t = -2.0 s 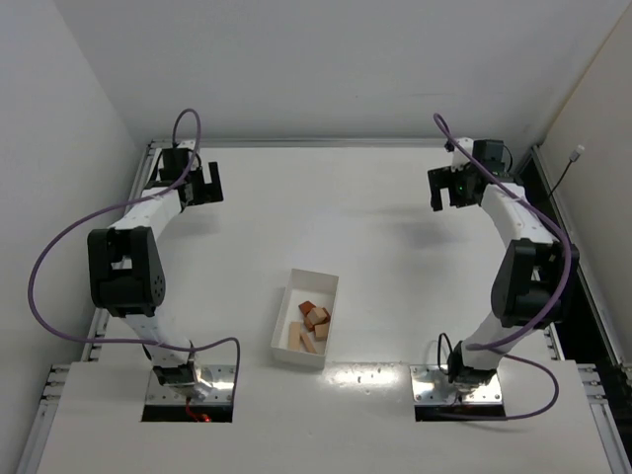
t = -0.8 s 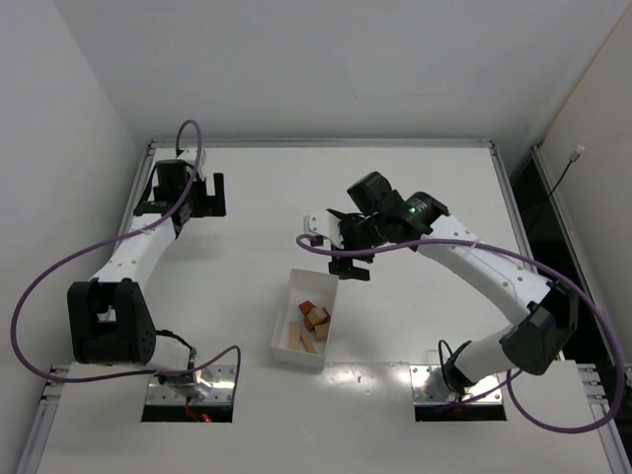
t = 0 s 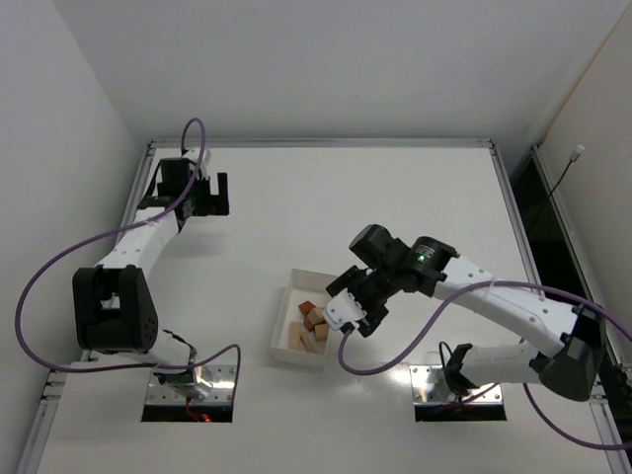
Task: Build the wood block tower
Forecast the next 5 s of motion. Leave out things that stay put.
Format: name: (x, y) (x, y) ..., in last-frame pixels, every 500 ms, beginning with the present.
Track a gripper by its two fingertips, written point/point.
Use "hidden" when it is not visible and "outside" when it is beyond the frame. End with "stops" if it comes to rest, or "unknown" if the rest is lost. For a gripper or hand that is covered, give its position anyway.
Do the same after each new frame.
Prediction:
white perforated bin: (305, 318) (305, 318) (305, 318) (301, 314) (289, 304) (277, 294) (283, 272) (272, 248) (303, 234) (279, 230) (281, 240)
light wood plank: (307, 342) (307, 342) (307, 342) (303, 337) (291, 325) (280, 312) hidden hidden hidden hidden hidden
light wood plank: (294, 336) (294, 336) (294, 336) (291, 331) (281, 319) (272, 306) hidden hidden hidden hidden hidden
robot's left gripper: (197, 204)/(229, 205) (190, 204)/(222, 203) (183, 208)/(215, 205) (184, 211)/(214, 206) (182, 211)/(212, 206) (184, 209)/(213, 203) (190, 207)/(218, 200) (186, 203)/(214, 197) (184, 210)/(212, 206) (183, 218)/(211, 216) (181, 222)/(210, 220)
robot's right gripper: (353, 319)/(337, 298) (340, 313)/(325, 300) (342, 317)/(326, 307) (339, 319)/(327, 313) (328, 319)/(328, 319) (310, 303)/(310, 303) (293, 260)/(293, 260) (279, 244)/(279, 244) (311, 217)/(311, 217) (284, 213)/(284, 213) (289, 221)/(289, 221)

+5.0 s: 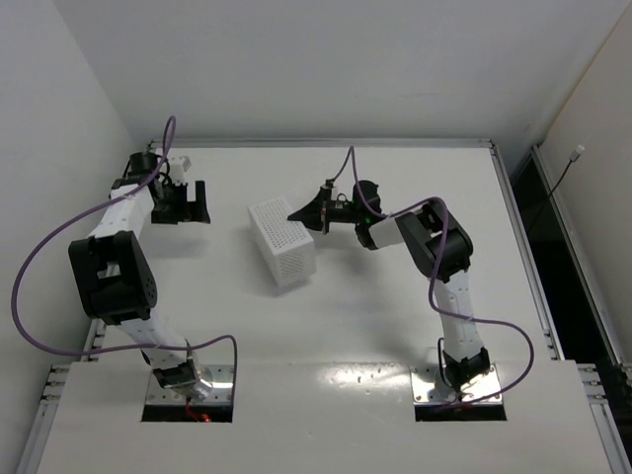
white perforated bin: (281, 241) (280, 228) (278, 223) (273, 247) (265, 245) (251, 243) (254, 218) (313, 168) (416, 153) (469, 192) (475, 189)
robot's left gripper: (181, 222)/(210, 221) (182, 228)/(211, 228) (182, 234)/(211, 234) (181, 235)/(210, 236) (179, 238)/(208, 238) (180, 243)/(209, 244) (181, 242)/(209, 243) (176, 232)/(205, 232) (177, 205)/(206, 205) (181, 202)/(209, 202) (183, 204)/(210, 203)
robot's right gripper: (288, 220)/(288, 220) (289, 210)/(289, 210) (286, 205)/(286, 205) (279, 224)/(279, 224) (272, 221)/(272, 221) (261, 222)/(261, 222) (262, 198)/(262, 198) (339, 142)/(339, 142) (417, 154)/(417, 154) (452, 187)/(452, 187) (451, 181)/(471, 176)

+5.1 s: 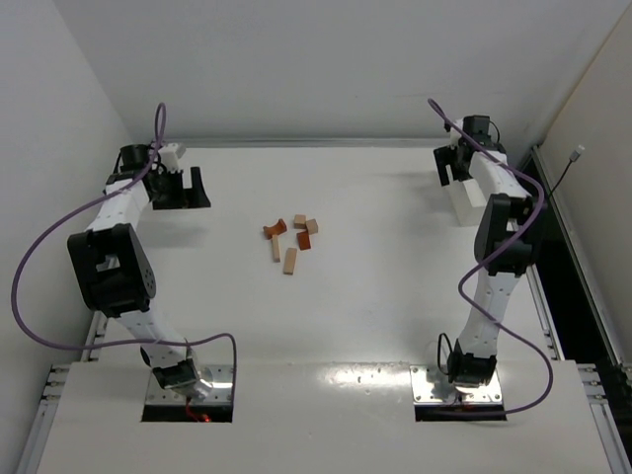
robot's left gripper: (184, 205)/(210, 204) (205, 218)/(232, 224) (252, 243)/(278, 256) (268, 248)/(285, 254) (275, 243)/(281, 245) (273, 245)/(279, 247) (268, 250)/(285, 255) (270, 259)/(292, 266) (271, 251)/(296, 258) (275, 250)/(301, 260) (276, 251)/(296, 259)
robot's right gripper: (447, 180)/(473, 174) (420, 144)/(451, 134) (403, 204)/(427, 196) (407, 201)/(432, 193) (415, 199)/(439, 193) (414, 199)/(438, 193) (414, 199)/(437, 193) (413, 199)/(436, 193) (414, 198)/(437, 192) (419, 198)/(442, 192) (423, 197)/(446, 192)

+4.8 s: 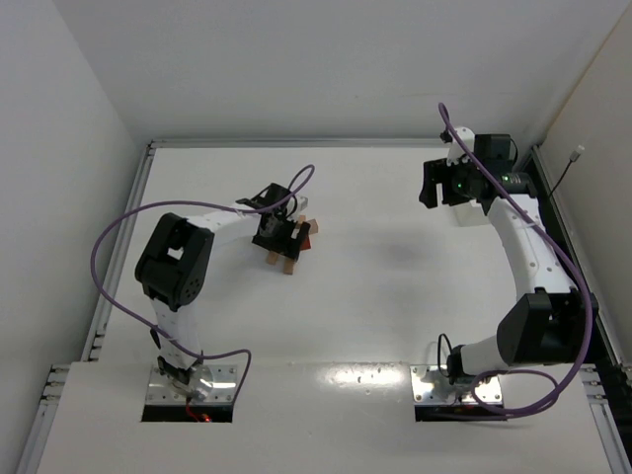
reddish-brown wedge block: (303, 240) (303, 240) hidden (303, 240) (294, 235) (283, 229) (283, 229) (283, 229) (283, 229) hidden (283, 229)
light wood plank: (275, 252) (279, 258) (287, 269) (307, 269) (309, 246) (300, 233) (306, 242) (316, 246) stops
light wood plank: (290, 261) (289, 263) (295, 273) (315, 273) (317, 250) (309, 236) (315, 244) (325, 248) (329, 249) stops
light wood cube: (299, 221) hidden hidden hidden hidden hidden hidden hidden hidden hidden (282, 213)
light wood cube: (312, 226) (312, 226) (312, 226) hidden hidden hidden hidden hidden hidden hidden (293, 213)
robot's left gripper: (276, 251)/(298, 260) (283, 256)/(294, 261) (291, 268)/(302, 273) (315, 271)/(326, 277) (316, 239)/(327, 243) (300, 229)/(312, 231) (308, 244)/(321, 246) (317, 247)/(330, 247) (321, 249)/(334, 248) (319, 248)/(349, 249) (282, 182)/(317, 182)
robot's right gripper: (421, 197)/(444, 192) (424, 197)/(448, 192) (425, 196)/(447, 192) (424, 197)/(446, 193) (423, 197)/(445, 194) (422, 198)/(444, 194) (422, 197)/(444, 194) (421, 203)/(442, 200) (420, 204)/(441, 202) (420, 208)/(441, 205) (404, 212)/(423, 205)

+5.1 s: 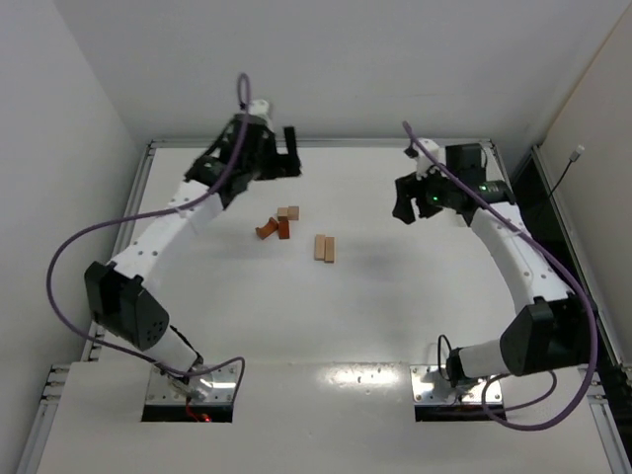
light wood cube: (282, 213) (282, 213) (282, 213) (282, 213) (282, 213) (282, 213) (282, 213) (286, 214) (291, 216) (301, 209) hidden
light wood cube: (293, 213) (293, 213) (293, 213) (293, 213) (293, 213) (293, 213) (293, 213) (297, 214) (300, 217) (307, 213) hidden
robot's left gripper: (265, 167)/(300, 165) (196, 203)/(224, 193) (201, 213)/(227, 202) (262, 203)/(293, 201) (277, 209)/(307, 206) (279, 219)/(307, 217) (278, 219)/(304, 216) (286, 213)/(302, 211) (283, 219)/(299, 222) (309, 195)/(316, 207) (326, 227)/(326, 241)
robot's right gripper: (394, 212)/(411, 203) (323, 187)/(330, 170) (304, 213)/(305, 197) (346, 204)/(360, 193) (389, 191)/(407, 183) (396, 191)/(414, 184) (395, 192)/(413, 185) (395, 193)/(412, 186) (393, 193)/(410, 186) (395, 196)/(412, 189) (406, 200)/(424, 193)

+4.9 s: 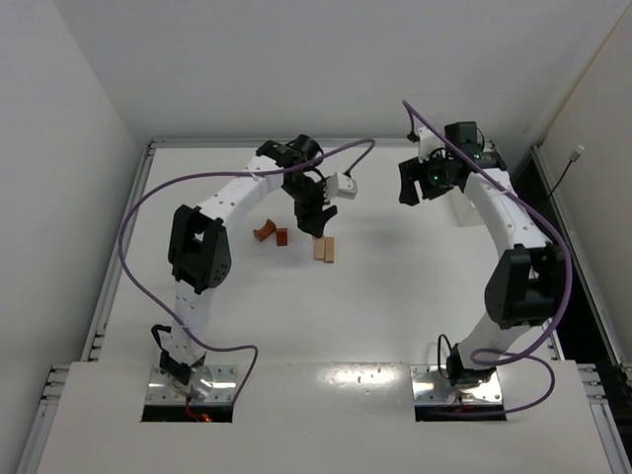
robot's left gripper: (322, 221)/(322, 235) (327, 232)/(326, 247) (331, 235)/(331, 250) (330, 236)/(330, 250) (330, 237)/(330, 252) (330, 239)/(330, 253) (330, 239)/(330, 253) (330, 235)/(330, 257) (332, 232)/(333, 255) (337, 188)/(343, 216) (257, 207)/(277, 224)
robot's right gripper: (401, 199)/(419, 192) (422, 198)/(448, 192) (430, 199)/(458, 195) (431, 199)/(458, 196) (430, 199)/(457, 195) (430, 199)/(457, 195) (430, 199)/(456, 195) (430, 199)/(456, 195) (430, 199)/(456, 195) (428, 198)/(454, 195) (390, 201)/(413, 188)

